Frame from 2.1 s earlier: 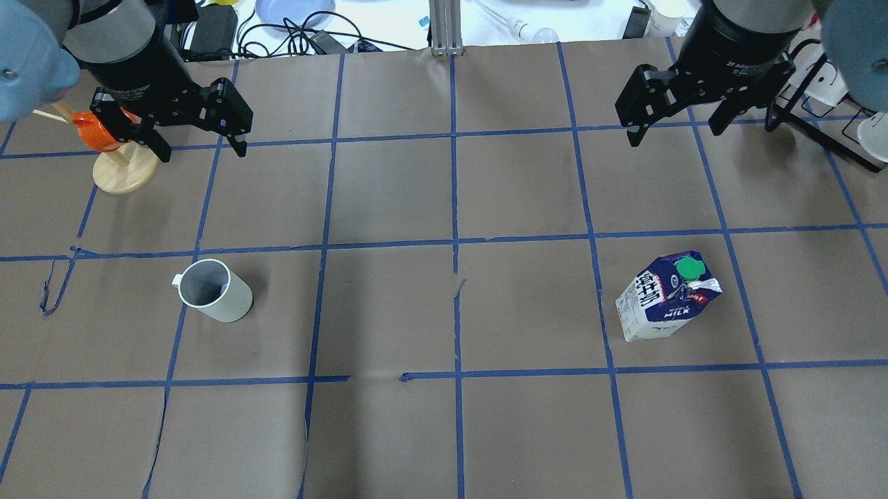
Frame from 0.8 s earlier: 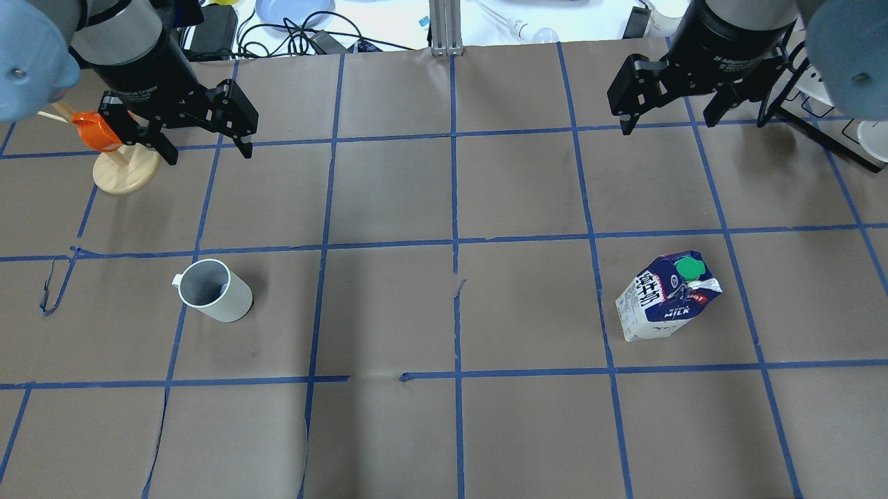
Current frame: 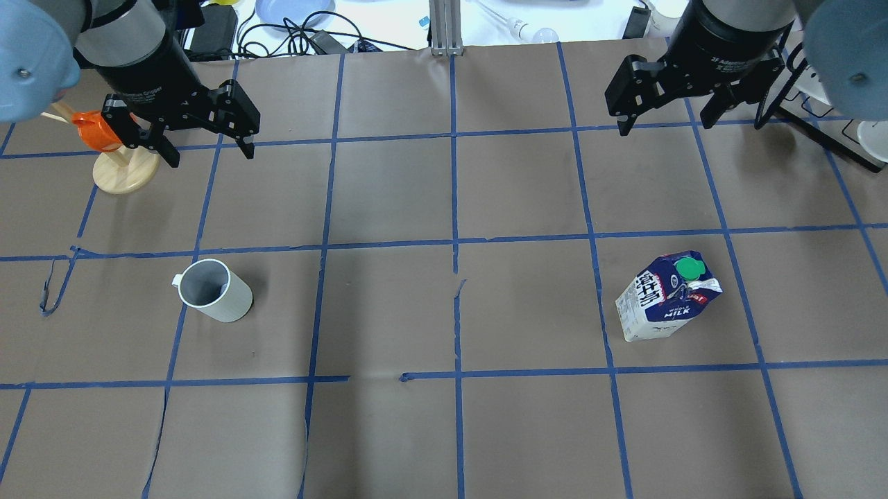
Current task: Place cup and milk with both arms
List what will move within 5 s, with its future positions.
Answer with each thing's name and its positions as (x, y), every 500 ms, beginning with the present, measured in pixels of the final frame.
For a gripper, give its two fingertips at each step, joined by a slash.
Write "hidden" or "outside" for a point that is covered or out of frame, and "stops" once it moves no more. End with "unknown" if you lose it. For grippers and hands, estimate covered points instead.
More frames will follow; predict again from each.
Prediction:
white mug: (215, 290) (215, 290) (215, 290) (215, 290) (215, 290) (215, 290) (215, 290) (215, 290) (216, 291) (215, 259) (216, 215)
robot's left gripper: (180, 162)/(248, 153) (176, 163)/(245, 154) (152, 178)/(220, 168) (112, 230)/(175, 209) (131, 280)/(189, 256) (145, 300)/(201, 275) (152, 308)/(205, 281) (166, 316)/(213, 290) (186, 312)/(206, 301) (191, 291)/(194, 289) (195, 233)/(198, 231)
robot's right gripper: (626, 127)/(702, 121) (626, 128)/(703, 122) (626, 131)/(702, 125) (626, 149)/(700, 143) (631, 172)/(703, 164) (645, 188)/(715, 176) (653, 194)/(723, 182) (651, 191)/(722, 181) (648, 179)/(721, 173) (647, 164)/(723, 163) (647, 161)/(722, 160)

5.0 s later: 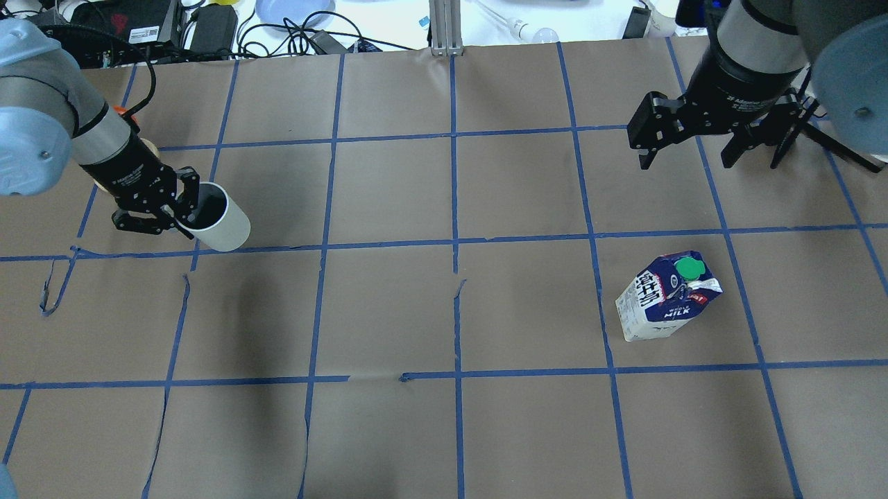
white mug: (214, 216) (268, 186) (363, 170) (433, 183) (444, 200) stops
blue and white milk carton: (666, 297) (666, 297) (666, 297) (666, 297) (666, 297) (662, 275) (657, 249) (623, 183) (556, 164) (521, 173) (507, 177)
robot's left gripper: (193, 236)/(196, 233) (271, 194)/(274, 192) (371, 188)/(374, 186) (426, 206)/(428, 204) (438, 221)/(444, 212) (405, 195)/(438, 156) (306, 138)/(351, 106) (216, 125)/(274, 102) (196, 123)/(257, 102) (201, 136)/(263, 123) (197, 156)/(262, 145)
robot's right gripper: (647, 161)/(723, 160) (646, 173)/(720, 172) (645, 231)/(713, 226) (665, 263)/(730, 256) (658, 277)/(714, 273) (671, 277)/(697, 275) (668, 237)/(694, 236) (629, 152)/(654, 153) (557, 137)/(581, 139) (514, 152)/(537, 154) (505, 157)/(528, 158)

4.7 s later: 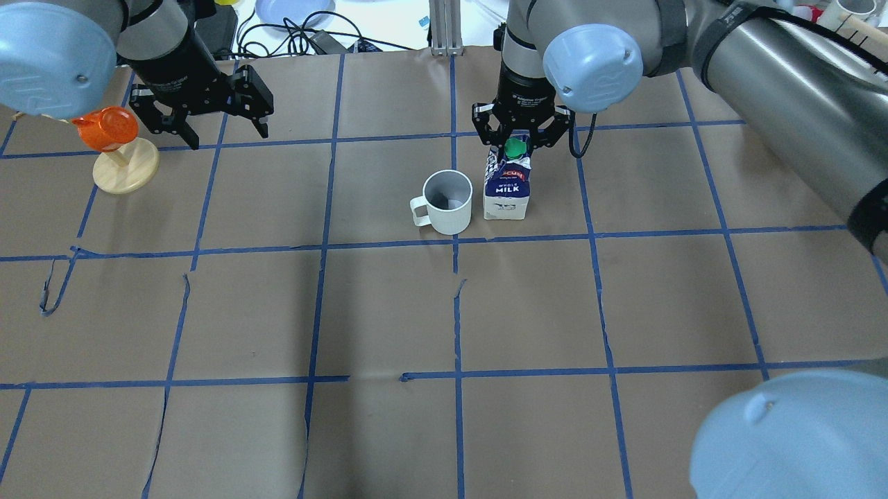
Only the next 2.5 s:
robot's left gripper: (200, 143)/(263, 131) (196, 166)/(261, 155) (189, 171)/(255, 160) stops
robot's right gripper: (507, 155)/(529, 156) (502, 158)/(534, 159) (524, 129)/(584, 125) (580, 115)/(655, 111) (569, 107)/(644, 105) (575, 96)/(650, 94)

